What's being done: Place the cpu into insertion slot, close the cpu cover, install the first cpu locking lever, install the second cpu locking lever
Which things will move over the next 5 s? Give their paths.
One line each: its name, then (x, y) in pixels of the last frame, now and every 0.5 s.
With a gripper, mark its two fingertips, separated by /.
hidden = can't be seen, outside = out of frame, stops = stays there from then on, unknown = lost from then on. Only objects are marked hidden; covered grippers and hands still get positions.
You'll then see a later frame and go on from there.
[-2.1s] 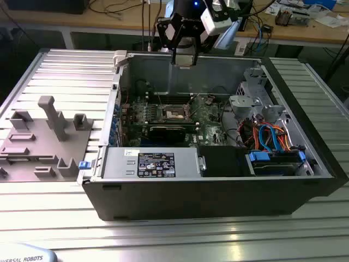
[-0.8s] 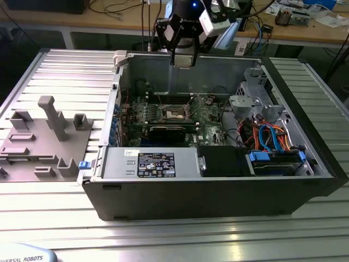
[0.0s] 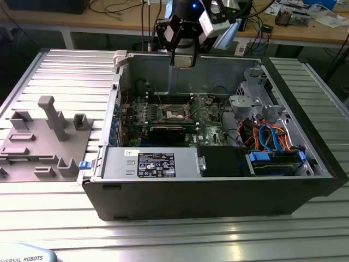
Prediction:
silver CPU: (183, 62) (183, 63) (183, 63) (183, 64) (182, 64) (182, 65) (182, 66) (181, 67) stops
gripper: (191, 65)/(173, 64) (191, 66)/(173, 64) (191, 66)/(173, 65) (191, 67)/(173, 65) (191, 67)/(173, 66) (190, 68)/(173, 67) (190, 69)/(173, 68) (189, 70)/(172, 69) (188, 71)/(171, 70) stops

